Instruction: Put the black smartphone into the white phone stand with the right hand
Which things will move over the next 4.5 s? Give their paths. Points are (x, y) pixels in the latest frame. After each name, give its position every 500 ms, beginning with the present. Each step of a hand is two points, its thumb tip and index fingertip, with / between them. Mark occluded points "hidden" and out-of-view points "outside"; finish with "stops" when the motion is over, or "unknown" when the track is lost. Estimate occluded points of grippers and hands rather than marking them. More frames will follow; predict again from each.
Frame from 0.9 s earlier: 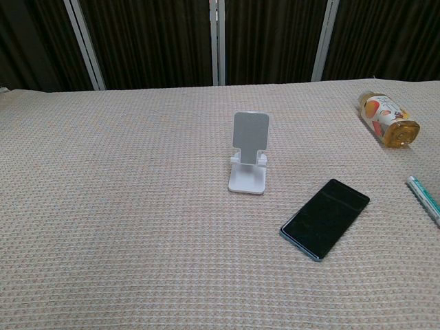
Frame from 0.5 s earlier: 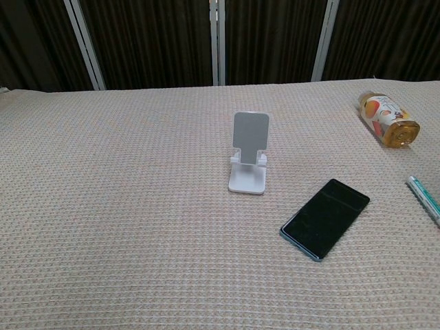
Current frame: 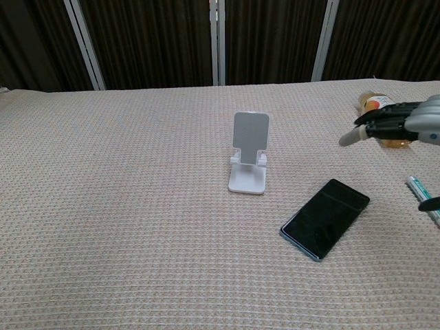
black smartphone: (326, 219) (326, 219) (326, 219) (334, 221) (312, 129) (263, 88) (253, 107) (256, 114) (254, 116) (253, 116)
silver five-fingered robot hand: (419, 208)/(341, 143) (366, 232)/(293, 194) (359, 230)/(298, 197) (360, 230)/(313, 200) (335, 142)/(283, 124) (276, 106)/(236, 102) (268, 128)/(223, 124) (273, 134)/(227, 133) (276, 134)/(217, 129) (285, 90)/(221, 72)

